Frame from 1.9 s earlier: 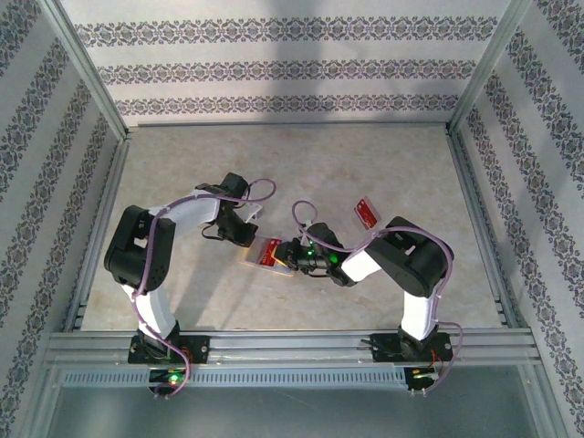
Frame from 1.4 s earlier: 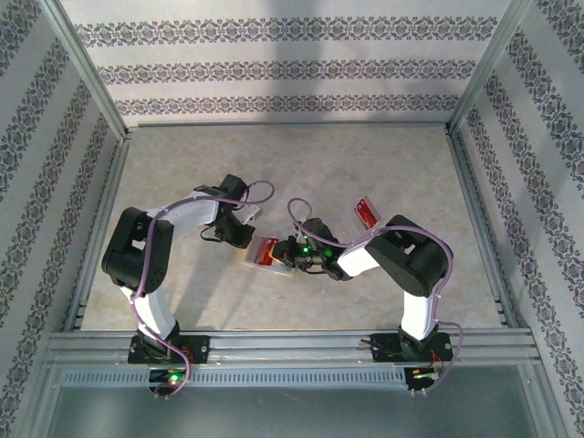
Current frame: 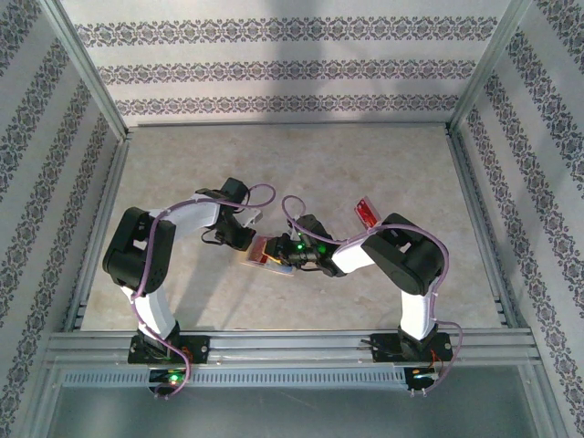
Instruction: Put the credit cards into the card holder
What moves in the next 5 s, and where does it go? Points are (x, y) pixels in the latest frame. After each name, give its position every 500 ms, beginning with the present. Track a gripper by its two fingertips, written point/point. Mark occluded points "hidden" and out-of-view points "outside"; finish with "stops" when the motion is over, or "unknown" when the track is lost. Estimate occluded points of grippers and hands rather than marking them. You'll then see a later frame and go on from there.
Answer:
robot's left gripper: (246, 248)/(246, 248) (246, 248)/(246, 248) (246, 248)/(246, 248) (246, 248)/(246, 248) (251, 233)/(256, 237) (260, 245)/(264, 248) (259, 247)/(262, 250) (257, 249)/(261, 252) (254, 247)/(257, 250) (232, 223)/(238, 226) (226, 214)/(243, 223)
robot's right gripper: (264, 251)/(267, 254) (267, 253)/(271, 256) (267, 254)/(267, 255) (267, 253)/(271, 256) (287, 254)/(291, 257) (285, 247)/(292, 251) (280, 248)/(285, 251) (277, 246)/(277, 246) (270, 241)/(270, 241) (251, 238)/(256, 242) (254, 237)/(261, 240)

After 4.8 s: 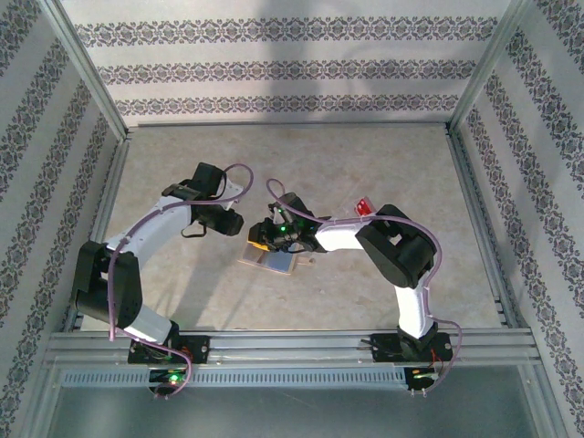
robot's left gripper: (228, 222)/(238, 227) (233, 194)/(254, 210) (275, 181)/(294, 201) (313, 186)/(330, 206) (327, 204)/(343, 222) (327, 211)/(342, 227) stops
robot's right gripper: (249, 239)/(254, 243) (275, 215)/(286, 217) (333, 203)/(356, 205) (363, 203)/(386, 206) (366, 210)/(388, 211) (366, 215)/(387, 215) (373, 215)/(392, 215) (374, 215)/(391, 215) (373, 214)/(391, 214) (375, 217)/(389, 216) (376, 216)/(385, 216)

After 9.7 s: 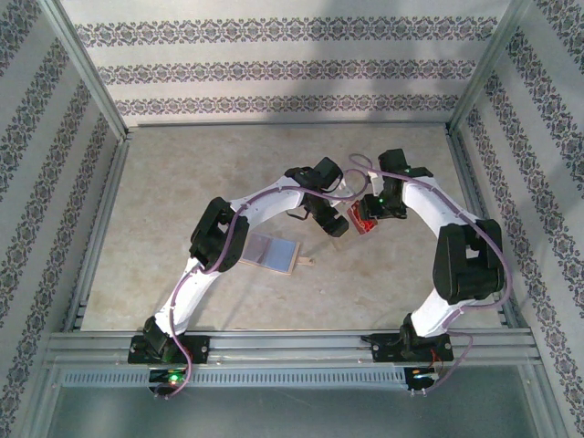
red credit card: (362, 216) (361, 216) (357, 219) (352, 223) stops
robot's left gripper: (324, 215)/(340, 232) (324, 215)/(340, 232) (324, 215)/(340, 232) (324, 214)/(340, 232) (311, 202)/(329, 218) (300, 221)/(319, 233) stops
robot's right gripper: (365, 216)/(381, 214) (369, 211)/(376, 211) (375, 210)/(376, 210) (365, 210)/(376, 209) (348, 215)/(357, 214) (352, 220)/(362, 219) (349, 220)/(358, 218) (350, 220)/(355, 219) (349, 217)/(360, 214) (350, 220)/(358, 218) (350, 222)/(355, 221)

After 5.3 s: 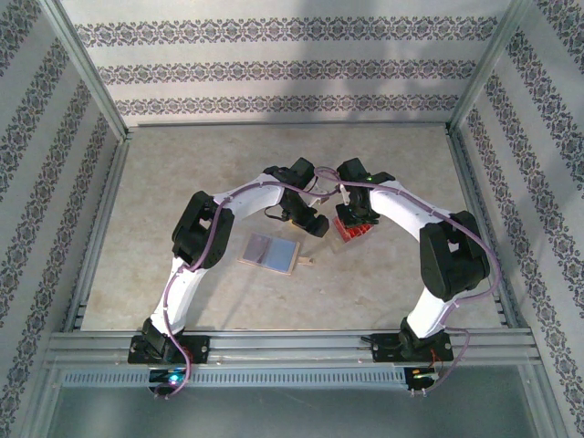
red credit card: (348, 225) (347, 223) (344, 217) (320, 230) (288, 255) (278, 255) (272, 255) (271, 254) stops
robot's left gripper: (302, 224)/(321, 234) (302, 223)/(321, 234) (297, 215)/(317, 226) (244, 208)/(259, 216) (248, 236)/(250, 237) stops
robot's right gripper: (349, 223)/(353, 221) (348, 223)/(349, 223) (347, 223)/(347, 223) (322, 229)/(322, 230) (292, 252)/(292, 252) (279, 253)/(279, 253) stops

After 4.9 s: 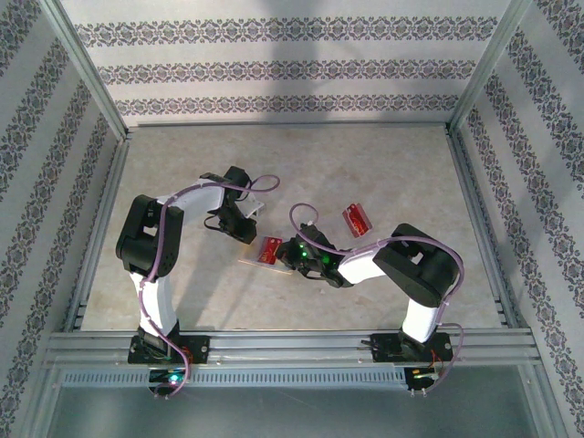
red credit card: (270, 250) (267, 250) (261, 248) (256, 247) (256, 248) (256, 249) (257, 249) (256, 249) (253, 248) (258, 246) hidden
robot's left gripper: (247, 241)/(250, 243) (242, 241)/(246, 243) (242, 241)/(246, 244) (242, 241)/(247, 244) (245, 240)/(250, 243) (243, 240)/(250, 243) (234, 241)/(252, 249) (238, 252)/(255, 254) (239, 252)/(255, 251) (254, 244)/(266, 242) (271, 251)/(280, 247)
robot's right gripper: (276, 253)/(277, 253) (274, 252)/(274, 252) (267, 250)/(267, 250) (263, 249)/(264, 250) (261, 248)/(265, 251) (261, 249)/(268, 253) (279, 247)/(287, 250) (286, 257)/(294, 260) (284, 257)/(290, 259) stops

